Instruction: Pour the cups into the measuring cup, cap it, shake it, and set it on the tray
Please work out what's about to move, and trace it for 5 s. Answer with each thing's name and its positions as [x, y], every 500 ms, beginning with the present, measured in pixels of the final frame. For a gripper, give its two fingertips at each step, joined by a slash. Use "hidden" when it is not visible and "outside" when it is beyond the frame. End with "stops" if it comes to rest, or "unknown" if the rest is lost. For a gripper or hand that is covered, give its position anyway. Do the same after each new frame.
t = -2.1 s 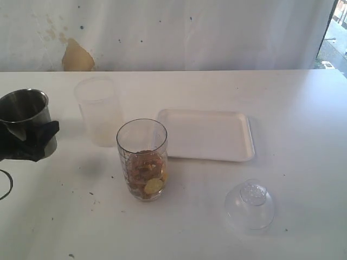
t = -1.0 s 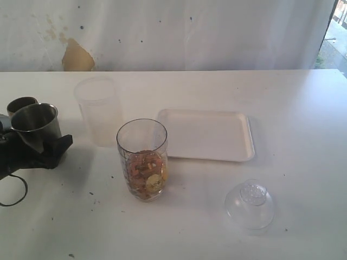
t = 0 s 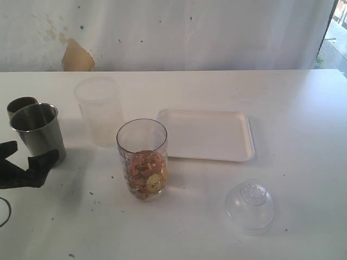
robot's left gripper: [28, 146]/[67, 154] outside/[9, 114] outside outside outside outside outside outside outside outside outside

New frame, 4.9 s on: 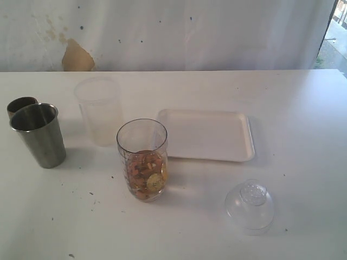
clear dome lid: [250, 207] [250, 207] [250, 207] [250, 207] [250, 207] [250, 207] [250, 207] [250, 207] [251, 206] [253, 201] [248, 178]
robot's right gripper: outside outside outside outside outside outside [280, 157]/[303, 153] [243, 181]/[270, 167] [242, 198]/[269, 182] [248, 198]/[267, 187] [246, 164]/[266, 154]

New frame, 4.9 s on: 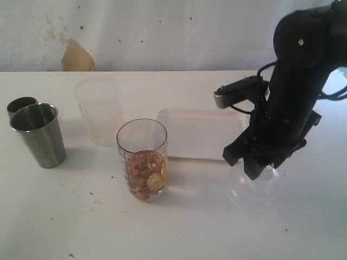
clear dome lid: [254, 182] [204, 149] [156, 119] [149, 124] [144, 122] [140, 115] [144, 111] [141, 115] [141, 118] [146, 120] [145, 122]
robot's right gripper: [249, 174]/[269, 163] [189, 115]/[212, 105] [151, 108]/[174, 99] [142, 112]/[166, 104] [137, 105]/[161, 98] [132, 108]/[156, 101] [138, 99]/[162, 92] [133, 104]/[158, 98] [130, 102]/[156, 96] [140, 107]/[164, 100] [137, 112]/[162, 105]

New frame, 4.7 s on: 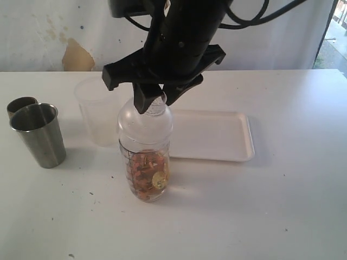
clear dome lid: [146, 121] [145, 122] [145, 124] [144, 125] stops
robot's right gripper: [139, 107]/[164, 100] [138, 115]/[162, 108] [134, 111]/[158, 104] [134, 118]/[158, 110] [134, 119]/[157, 110] [130, 126]/[162, 113] [135, 89]/[148, 85] [131, 108]/[131, 108] [127, 91]/[127, 91] [141, 97]/[141, 97] [136, 97]/[136, 97]

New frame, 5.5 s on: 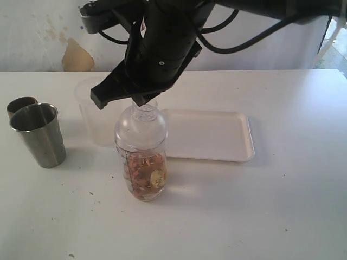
clear measuring cup: [143, 160] [144, 160] [144, 160] [143, 160] [142, 159] [140, 159] [142, 158] [136, 159] [132, 160] stops
clear dome lid: [142, 127] [143, 127] [143, 127] [142, 126] [141, 125] [139, 125] [141, 124] [134, 126] [130, 127] stops
robot's right gripper: [137, 101]/[137, 101] [133, 84]/[144, 78] [132, 91]/[168, 73] [126, 109]/[160, 92] [118, 113]/[150, 95] [131, 108]/[168, 92] [133, 111]/[167, 97] [151, 107]/[152, 106] [140, 104]/[169, 87] [109, 114]/[151, 83] [108, 122]/[144, 95]

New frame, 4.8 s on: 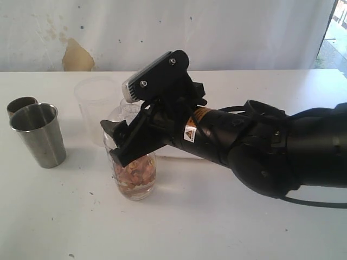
robot's right gripper: [107, 124]/[146, 94] [110, 118]/[141, 95] [114, 112]/[135, 97] [115, 114]/[136, 98] [115, 114]/[135, 98] [117, 116]/[137, 100] [114, 130]/[147, 102] [124, 82]/[141, 69] [130, 71]/[131, 71] [120, 92]/[120, 92] [128, 103]/[128, 103]

